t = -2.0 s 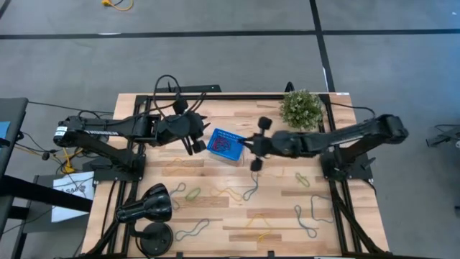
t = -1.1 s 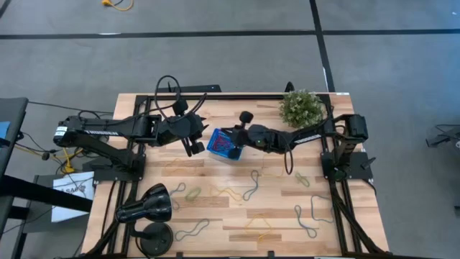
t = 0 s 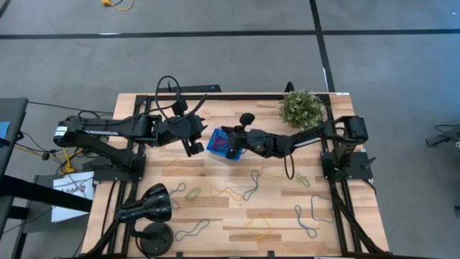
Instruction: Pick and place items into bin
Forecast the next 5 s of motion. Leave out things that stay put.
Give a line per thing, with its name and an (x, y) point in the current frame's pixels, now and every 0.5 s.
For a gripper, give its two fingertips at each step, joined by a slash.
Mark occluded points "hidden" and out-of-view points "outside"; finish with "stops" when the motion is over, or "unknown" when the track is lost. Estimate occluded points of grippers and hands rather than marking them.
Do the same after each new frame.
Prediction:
robot's left gripper: (205, 120)/(207, 125) (205, 120)/(207, 125) (205, 120)/(207, 125) (205, 120)/(207, 125) (203, 124)/(204, 129) (201, 130)/(203, 135) (201, 132)/(203, 137) (205, 146)/(206, 150) (194, 154)/(196, 159) (189, 159)/(190, 163) (189, 162)/(190, 167)
robot's right gripper: (222, 127)/(222, 127) (221, 128)/(221, 128) (222, 130)/(222, 130) (222, 130)/(223, 128) (220, 136)/(221, 129) (223, 143)/(225, 133) (218, 137)/(221, 126) (221, 158)/(221, 145) (233, 185)/(231, 173) (235, 197)/(232, 184) (234, 193)/(231, 181)

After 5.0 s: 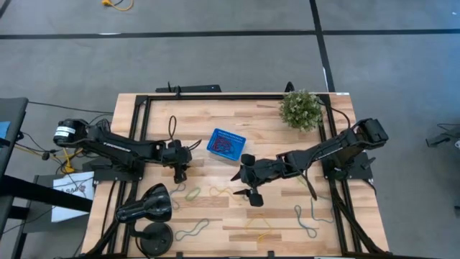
yellow rubber band: (177, 165) (177, 165) (189, 160) (201, 156) (213, 151) (218, 146) (221, 143) hidden hidden hidden hidden
robot's left gripper: (189, 162)/(190, 167) (188, 162)/(188, 166) (188, 164)/(188, 164) (195, 162)/(195, 162) (213, 142)/(213, 142) (214, 123)/(214, 123) (225, 133)/(225, 133) (225, 141)/(225, 141) (227, 141)/(228, 145) (228, 157)/(227, 162) (210, 147)/(210, 152)

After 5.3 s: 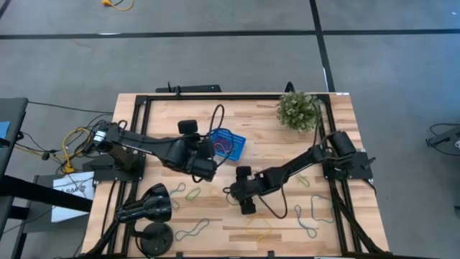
yellow rubber band: (226, 194) (226, 194) (226, 193) (229, 183) (231, 159) (231, 144) (229, 145) stops
robot's left gripper: (199, 137)/(200, 142) (192, 136)/(194, 141) (191, 137)/(192, 141) (191, 135)/(192, 140) (191, 135)/(192, 140) (191, 133)/(193, 138) stops
robot's right gripper: (235, 196)/(234, 185) (235, 195)/(235, 188) (236, 190)/(236, 190) (234, 181)/(234, 181) (230, 152)/(230, 152) (232, 133)/(232, 133) (229, 140)/(229, 140) (229, 145)/(229, 145) (229, 148)/(230, 145) (240, 163)/(241, 157) (267, 180)/(267, 174)

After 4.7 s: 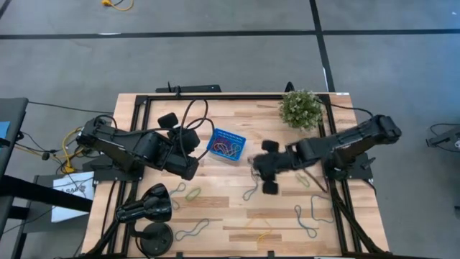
yellow rubber band: hidden hidden hidden hidden hidden hidden hidden (242, 150) (236, 149) (230, 149) (228, 150)
robot's right gripper: (256, 175)/(256, 169) (271, 181)/(272, 175) (268, 175)/(269, 170) (270, 177)/(270, 172) (269, 177)/(269, 177) (263, 175)/(263, 175) (258, 163)/(258, 163) (238, 144)/(238, 144) (233, 137)/(233, 137) (228, 142)/(228, 142) (229, 143)/(230, 141)

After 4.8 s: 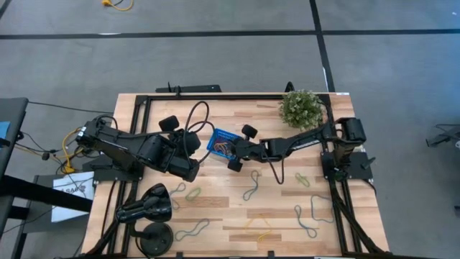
robot's left gripper: (190, 133)/(193, 138) (190, 133)/(193, 138) (191, 130)/(194, 135) (213, 147)/(215, 152) (217, 162)/(218, 168) (217, 164)/(218, 169) (217, 165)/(218, 170) (217, 165)/(218, 170) (216, 164)/(217, 170) (210, 158)/(211, 164) (201, 151)/(202, 157)
robot's right gripper: (229, 144)/(229, 143) (228, 145)/(230, 139) (250, 186)/(250, 176) (263, 209)/(264, 200) (262, 217)/(265, 210) (261, 216)/(264, 210) (260, 216)/(260, 215) (259, 215)/(259, 215) (236, 203)/(236, 203) (223, 162)/(223, 162) (224, 132)/(224, 132)

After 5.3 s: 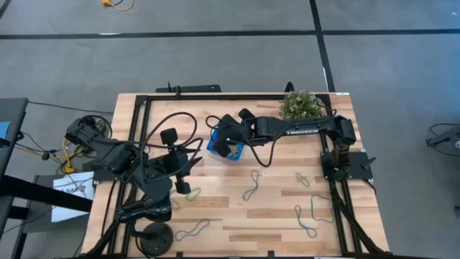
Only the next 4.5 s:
robot's left gripper: (200, 151)/(202, 156) (200, 150)/(202, 156) (201, 150)/(202, 156) (199, 160)/(201, 166) (186, 167)/(188, 172) (191, 166)/(192, 171) (201, 157)/(202, 161) (189, 167)/(189, 171) (175, 174)/(176, 177) (179, 179)/(179, 182)
robot's right gripper: (224, 129)/(224, 129) (228, 131)/(228, 131) (230, 135)/(232, 132) (222, 155)/(225, 149) (239, 201)/(240, 193) (259, 215)/(261, 207) (260, 217)/(262, 209) (259, 213)/(261, 205) (261, 208)/(263, 201) (259, 200)/(262, 192)

